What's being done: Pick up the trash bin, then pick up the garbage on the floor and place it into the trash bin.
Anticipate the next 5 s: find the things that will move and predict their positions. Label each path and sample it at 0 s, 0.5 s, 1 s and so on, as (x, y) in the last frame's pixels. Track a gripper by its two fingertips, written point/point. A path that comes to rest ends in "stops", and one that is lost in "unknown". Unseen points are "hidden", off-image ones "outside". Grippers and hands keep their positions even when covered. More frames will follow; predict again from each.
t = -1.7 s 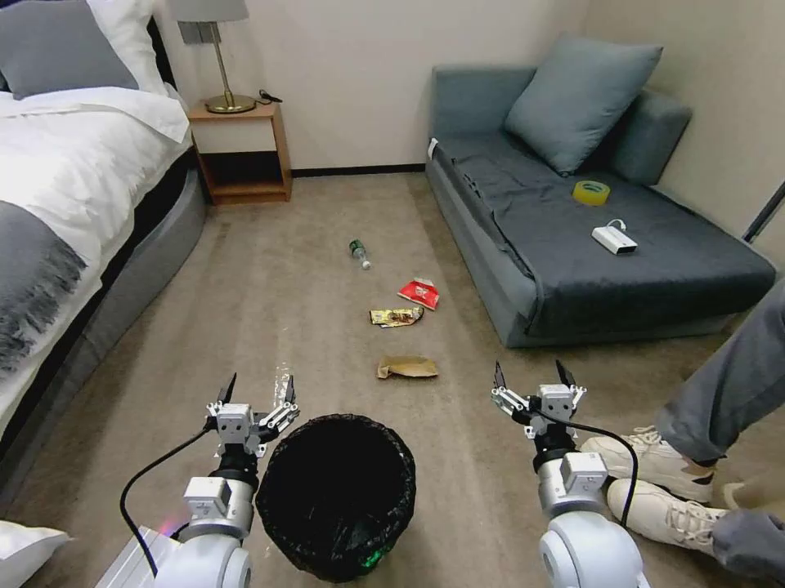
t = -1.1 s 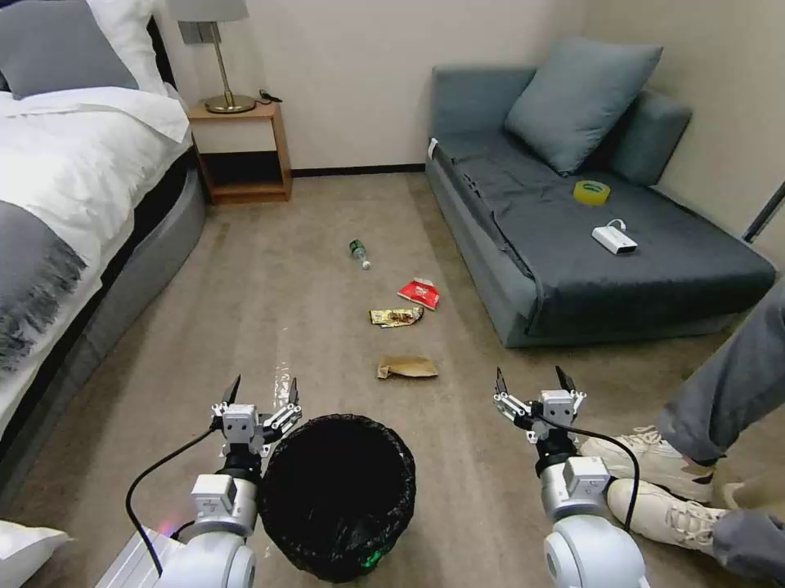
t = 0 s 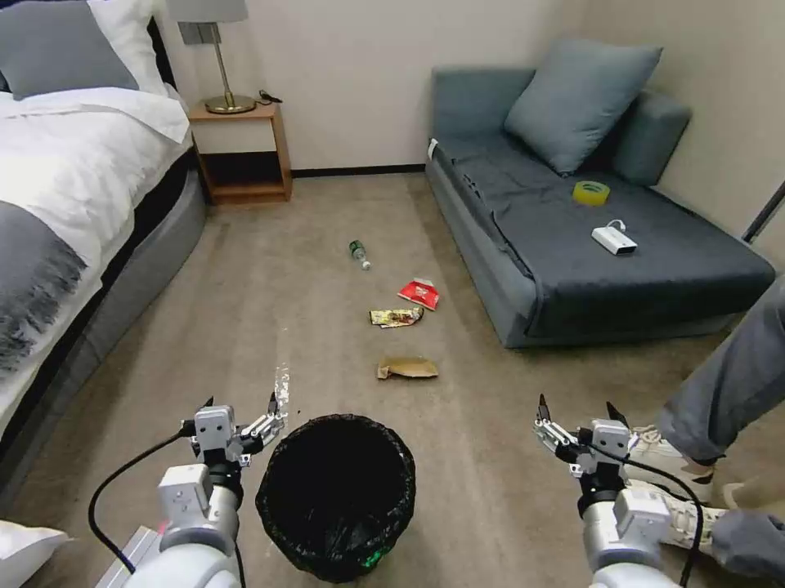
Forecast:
black-lined trash bin: (336, 496) (338, 497) (339, 497) (339, 477) (303, 445) (271, 426) (253, 415) (242, 410) (232, 404) (222, 400) (213, 395)
brown paper wrapper: (407, 367) (407, 367) (407, 367) (407, 367) (407, 367) (407, 367) (407, 367) (408, 392) (408, 416) (408, 443) (408, 455)
red snack wrapper: (420, 293) (420, 293) (420, 293) (420, 293) (420, 293) (420, 293) (420, 293) (421, 309) (422, 324) (423, 342) (423, 349)
yellow snack wrapper: (396, 316) (396, 316) (396, 316) (396, 316) (396, 316) (396, 316) (396, 316) (396, 334) (396, 352) (396, 372) (396, 380)
robot's left gripper: (210, 405)/(274, 398) (240, 453)/(295, 447) (273, 473)/(308, 468) (286, 457)/(291, 456) (232, 421)/(234, 420) (203, 414)/(206, 413) (185, 404)/(188, 403) (165, 392)/(168, 391) (161, 391)/(164, 390) (152, 392)/(155, 391) (148, 387)/(151, 386)
robot's right gripper: (610, 408)/(543, 399) (604, 404)/(539, 397) (604, 400)/(540, 393) (592, 392)/(529, 389) (578, 387)/(516, 391) (572, 385)/(510, 391) (570, 383)/(508, 390) (570, 382)/(508, 389) (567, 383)/(505, 389) (550, 381)/(491, 390) (511, 376)/(462, 399)

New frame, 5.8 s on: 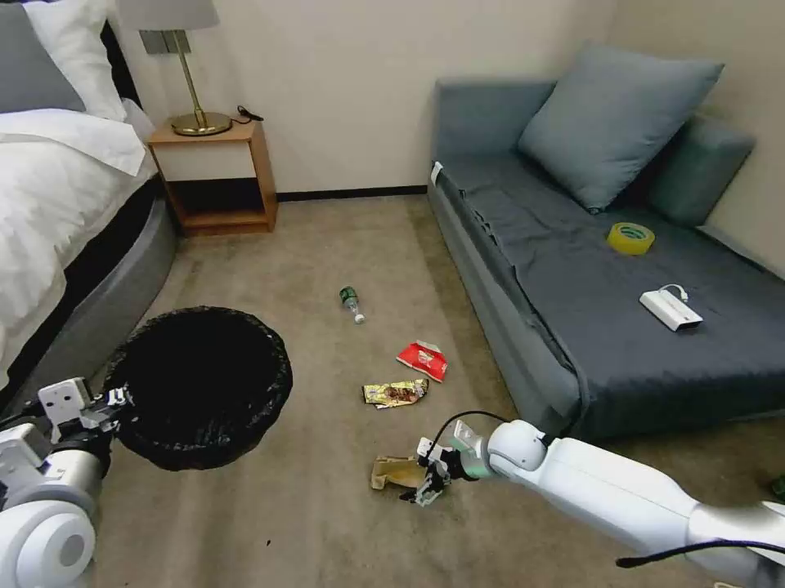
black-lined trash bin: (199, 388) (197, 388) (195, 387) (195, 386) (196, 392) (223, 406) (270, 411) (281, 405) (283, 405) (266, 398) (248, 392)
brown paper wrapper: (407, 473) (407, 473) (407, 473) (407, 472) (410, 448) (364, 342) (242, 349) (272, 394) (303, 405) (277, 418) (261, 413)
robot's left gripper: (121, 380)/(124, 379) (118, 381)/(121, 379) (115, 382)/(119, 380) (121, 378)/(124, 377) (122, 384)/(125, 383) (156, 395)/(159, 394) (211, 392)/(214, 391) (215, 390)/(218, 389) (217, 390)/(220, 389) (198, 384)/(201, 383) (176, 380)/(179, 379)
robot's right gripper: (418, 458)/(403, 497) (424, 445)/(410, 481) (415, 456)/(401, 492) (413, 461)/(404, 482) (413, 450)/(412, 451) (369, 314)/(369, 314) (237, 381)/(237, 381) (289, 400)/(286, 403) (314, 371)/(292, 398) (392, 278)/(344, 317) (494, 310)/(436, 336)

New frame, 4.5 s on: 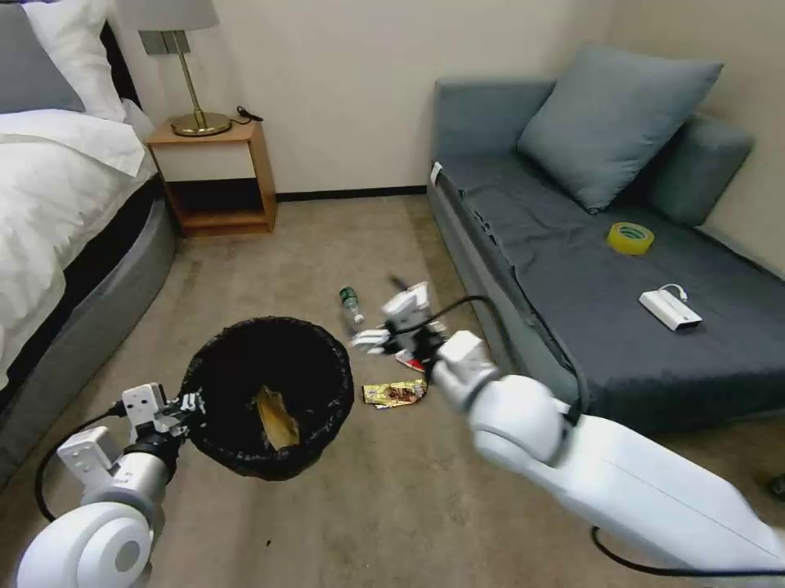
black-lined trash bin: (266, 398) (248, 392) (226, 392) (200, 390) (189, 384) (170, 382) (159, 384) (161, 384) (165, 386) (169, 386) (173, 383)
brown paper wrapper: (277, 418) (261, 413) (239, 413) (215, 411) (205, 405) (187, 404) (174, 407) (175, 407) (179, 408) stops
red snack wrapper: (423, 360) (423, 360) (423, 360) (423, 360) (423, 363) (424, 377) (427, 391) (428, 407) (429, 423) (430, 431) (429, 433)
yellow snack wrapper: (395, 393) (395, 393) (395, 393) (395, 393) (395, 396) (395, 412) (395, 428) (396, 448) (396, 467) (397, 476) (396, 477)
robot's left gripper: (198, 384)/(201, 383) (176, 380)/(179, 379) (155, 387)/(157, 385) (125, 386)/(128, 385) (115, 380)/(118, 379) (93, 378)/(97, 377) (77, 378)/(81, 377) (83, 378)/(86, 377) (91, 381)/(95, 380) (100, 378)/(103, 377) (104, 374)/(107, 373)
robot's right gripper: (392, 278)/(344, 317) (494, 310)/(436, 336) (504, 377)/(444, 394) (500, 379)/(441, 396) (498, 381)/(439, 399) (495, 385)/(436, 405) (480, 390)/(423, 413) (461, 390)/(410, 416) (439, 377)/(398, 406) (444, 381)/(414, 412) (444, 411)/(423, 442)

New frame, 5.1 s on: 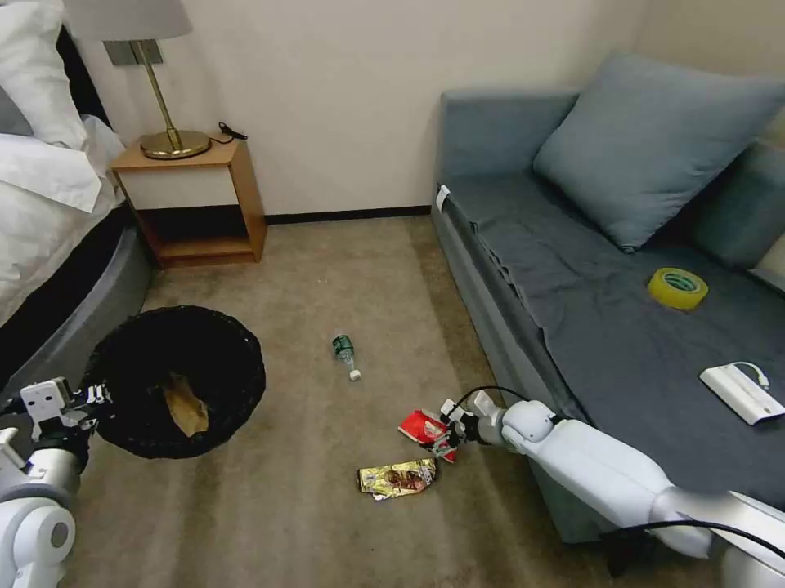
black-lined trash bin: (174, 382) (182, 383) (188, 383) (187, 386) (187, 388) (215, 393) (245, 397) (249, 394) (245, 393) (234, 395) (218, 397)
brown paper wrapper: (185, 405) (193, 407) (198, 405) (198, 408) (198, 410) (224, 414) (254, 419) (260, 418) (257, 415) (245, 414) (228, 415)
red snack wrapper: (429, 434) (430, 434) (429, 434) (430, 410) (432, 387) (334, 342) (231, 324) (223, 382) (238, 413) (241, 429) (232, 429)
robot's left gripper: (100, 374)/(103, 373) (111, 374)/(114, 373) (117, 373)/(121, 373) (106, 376)/(110, 375) (110, 379)/(113, 378) (152, 382)/(155, 381) (183, 385)/(186, 384) (182, 383)/(185, 382) (180, 383)/(183, 382) (154, 388)/(157, 387) (137, 388)/(140, 387)
robot's right gripper: (443, 416)/(423, 445) (433, 412)/(413, 439) (434, 416)/(419, 436) (426, 421)/(422, 426) (425, 395)/(425, 395) (368, 280)/(368, 280) (227, 320)/(227, 320) (226, 380)/(226, 380) (244, 366)/(230, 385) (318, 312)/(284, 352) (420, 385)/(394, 417)

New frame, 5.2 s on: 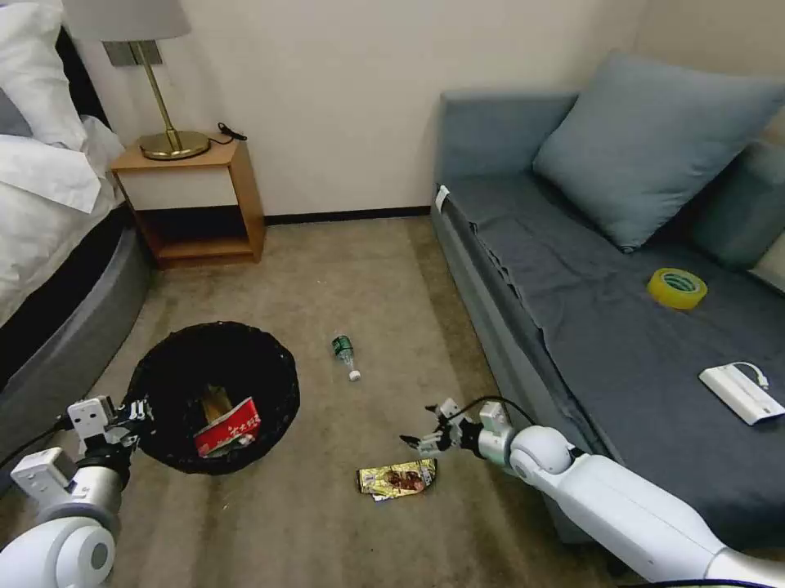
yellow snack wrapper: (396, 478) (400, 479) (396, 478) (397, 479) (391, 480) (383, 489) stops
robot's right gripper: (430, 413)/(406, 440) (440, 444)/(420, 467) (427, 454)/(406, 477) (434, 461)/(414, 485) (430, 466)/(412, 490) (421, 473)/(414, 483) (416, 478)/(416, 478) (425, 448)/(425, 449) (440, 471)/(435, 478) (436, 469)/(421, 492) (428, 473)/(411, 501)

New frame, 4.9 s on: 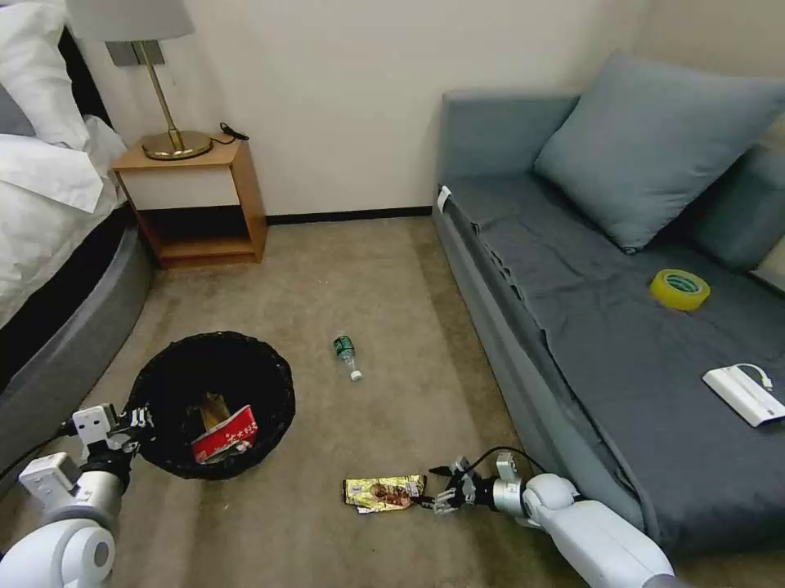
black-lined trash bin: (211, 405) (212, 406) (213, 407) (213, 405) (210, 407) (207, 407) (205, 407) (211, 408) (231, 410) (243, 407) (252, 404)
brown paper wrapper: (218, 421) (219, 421) (221, 421) (221, 420) (216, 421) (214, 423) (212, 423) (218, 423) (237, 425) (250, 422) (259, 417)
red snack wrapper: (224, 435) (226, 435) (228, 436) (228, 435) (223, 437) (220, 437) (218, 437) (224, 437) (244, 439) (258, 437) (270, 434)
yellow snack wrapper: (384, 492) (384, 492) (382, 493) (374, 495) (364, 496) (358, 502) (359, 506) (368, 452) (392, 359) (360, 357) (312, 378)
robot's left gripper: (144, 396)/(147, 396) (142, 397)/(145, 396) (149, 397)/(152, 396) (148, 396)/(151, 395) (144, 398)/(147, 397) (141, 399)/(144, 398) (139, 399)/(142, 398) (146, 399)/(149, 398) (172, 400)/(175, 399) (188, 400)/(190, 399) (198, 403)/(201, 402)
robot's right gripper: (432, 472)/(414, 499) (418, 479)/(400, 507) (437, 474)/(418, 500) (417, 485)/(398, 512) (406, 481)/(385, 506) (396, 488)/(386, 501) (391, 494)/(391, 494) (396, 441)/(396, 441) (428, 338)/(428, 338) (371, 287)/(371, 287) (302, 367)/(302, 367)

